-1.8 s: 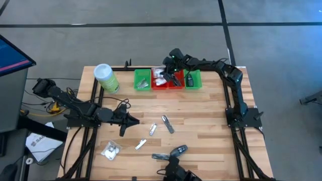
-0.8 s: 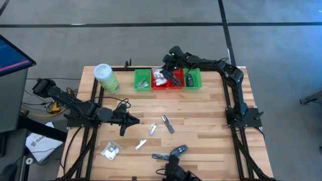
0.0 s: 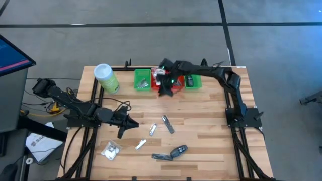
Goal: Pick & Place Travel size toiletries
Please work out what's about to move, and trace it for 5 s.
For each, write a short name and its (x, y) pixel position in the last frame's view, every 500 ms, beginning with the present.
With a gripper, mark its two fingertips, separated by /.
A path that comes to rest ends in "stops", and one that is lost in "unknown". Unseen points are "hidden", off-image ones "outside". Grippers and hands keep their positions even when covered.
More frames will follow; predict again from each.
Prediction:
small silver nail clipper: (153, 129) (153, 129) (153, 129) (153, 129) (153, 129) (153, 129) (153, 130) (153, 130) (153, 129) (149, 126) (144, 123)
robot's left gripper: (139, 124)/(139, 126) (139, 124)/(139, 126) (139, 124)/(139, 126) (139, 124)/(139, 126) (139, 124)/(139, 126) (139, 124)/(139, 126) (139, 124)/(139, 126) (139, 124)/(139, 126) (139, 124)/(139, 126) (140, 121)/(140, 123) (140, 116)/(140, 118)
robot's right gripper: (159, 96)/(158, 93) (157, 125)/(155, 122) (155, 133)/(153, 131) (154, 133)/(153, 131) (153, 131)/(152, 128) (155, 133)/(151, 127) (155, 130)/(152, 125) (156, 129)/(154, 126) (155, 127)/(155, 127) (153, 125)/(153, 124) (147, 122)/(146, 121)

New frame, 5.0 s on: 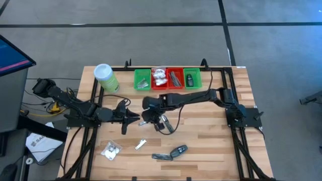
small silver nail clipper: (144, 123) (145, 116) (143, 114) (142, 114) (142, 113) (141, 114) (140, 114) (139, 112) (138, 103) (137, 93) (139, 86)
robot's left gripper: (140, 116)/(140, 118) (140, 114)/(140, 119) (140, 114)/(140, 119) (140, 112)/(141, 117) (140, 112)/(141, 117) (140, 113)/(141, 117) (140, 114)/(140, 115) (139, 112)/(140, 114) (138, 105)/(138, 106) (135, 94)/(136, 94) (139, 89)/(140, 89)
robot's right gripper: (147, 122)/(146, 121) (145, 116)/(145, 116) (146, 114)/(145, 113) (145, 114)/(144, 113) (143, 113)/(143, 112) (143, 114)/(143, 113) (143, 114)/(142, 112) (145, 113)/(143, 108) (148, 108)/(147, 102) (153, 119)/(151, 115) (157, 122)/(156, 119)

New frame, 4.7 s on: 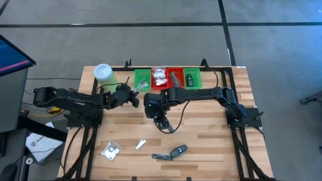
small silver nail clipper: (137, 89) (141, 83) stops
robot's left gripper: (137, 92)/(138, 92) (140, 87)/(141, 87) (142, 83)/(143, 83) (142, 83)/(144, 84) (145, 86)/(147, 88) (142, 97)/(144, 99) (141, 104)/(142, 107) (141, 107)/(142, 109) (141, 107)/(142, 109) (141, 107)/(142, 109) (142, 110)/(143, 112)
robot's right gripper: (154, 121)/(153, 117) (159, 125)/(158, 121) (164, 128)/(162, 124) (165, 133)/(164, 129) (168, 136)/(167, 132) (169, 148)/(169, 143) (175, 160)/(174, 155) (177, 159)/(176, 150) (177, 157)/(176, 147) (177, 153)/(176, 146) (174, 141)/(173, 134)

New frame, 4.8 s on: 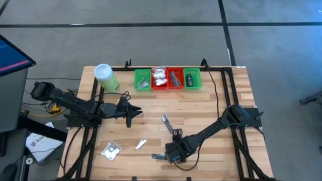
robot's left gripper: (142, 109)/(142, 111) (146, 112)/(147, 115) (150, 115)/(151, 118) stops
robot's right gripper: (175, 148)/(175, 141) (172, 131)/(173, 124) (179, 108)/(181, 102) (175, 90)/(178, 84) (180, 75)/(184, 70) (186, 73)/(191, 69) (187, 74)/(192, 72) (187, 76)/(193, 73) (186, 76)/(192, 73) (186, 75)/(191, 71) (180, 81)/(184, 76)

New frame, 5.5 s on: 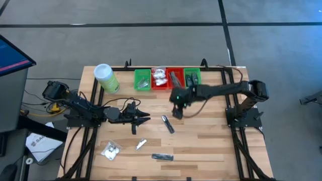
long gray metal nail clipper: (168, 124) (166, 125) (164, 125) (164, 125) (166, 118) (167, 115) (168, 114) (168, 112) (168, 112) (165, 112) (165, 111)
robot's right gripper: (172, 110)/(174, 104) (171, 125)/(172, 120) (167, 135)/(169, 130) (167, 130)/(169, 126) (169, 125)/(170, 122) (171, 122)/(171, 122) (170, 125)/(170, 124) (169, 128)/(171, 121) (169, 124)/(172, 119) (166, 120)/(170, 115) (167, 119)/(169, 117)

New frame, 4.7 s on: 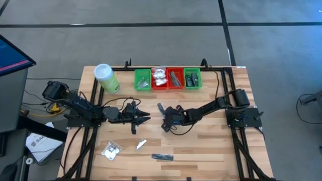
robot's right gripper: (165, 120)/(169, 116) (168, 118)/(169, 118) (168, 119)/(168, 119) (167, 119)/(167, 119) (166, 121)/(168, 117) (168, 121)/(172, 115) (170, 122)/(175, 116) (171, 121)/(174, 118) (172, 120)/(173, 119) (173, 118)/(173, 118) (174, 117)/(174, 117)

